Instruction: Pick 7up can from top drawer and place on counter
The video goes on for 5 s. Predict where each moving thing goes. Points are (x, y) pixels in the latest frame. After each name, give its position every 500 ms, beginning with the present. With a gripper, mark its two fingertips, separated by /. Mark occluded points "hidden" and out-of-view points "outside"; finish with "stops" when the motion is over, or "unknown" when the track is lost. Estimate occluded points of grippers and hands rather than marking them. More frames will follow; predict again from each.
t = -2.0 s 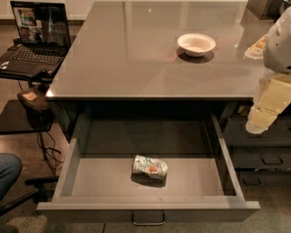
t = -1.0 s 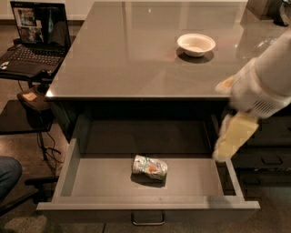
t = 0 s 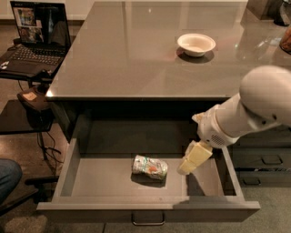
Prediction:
robot gripper with yellow fingers: (181, 172)/(193, 118) (166, 166)/(186, 121) (165, 161)/(187, 116) (149, 181)/(175, 135) (143, 188)/(169, 141) (141, 185)/(169, 139) (140, 177)/(172, 135) (138, 175)/(171, 135) (135, 171)/(169, 137) (134, 171)/(170, 139) (140, 178)/(175, 142)

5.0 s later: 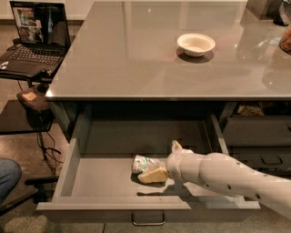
7up can: (150, 167) (150, 167) (150, 167) (151, 164) (154, 159) (166, 146) (194, 119) (208, 115) (217, 122) (241, 120) (257, 93)
robot gripper with yellow fingers: (140, 178)/(175, 142) (137, 181)/(172, 144) (138, 177)/(165, 147) (142, 171)/(160, 152) (146, 166)/(160, 150) (159, 153)/(172, 138) (186, 124)/(198, 110) (200, 119)/(210, 105) (210, 126)/(219, 111) (232, 124)/(240, 109) (248, 97)/(255, 81)

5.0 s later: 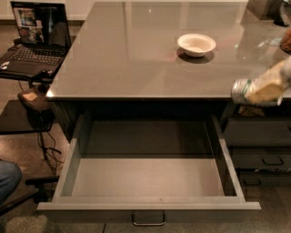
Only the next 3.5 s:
7up can: (257, 93) (254, 52) (233, 25) (180, 38) (144, 66) stops
robot gripper with yellow fingers: (248, 97)/(255, 81) (243, 57)/(251, 42) (223, 30)/(231, 18) (172, 40)/(179, 29) (137, 66)/(143, 57) (137, 68)/(143, 59) (136, 68)/(142, 59) (137, 67)/(146, 56)

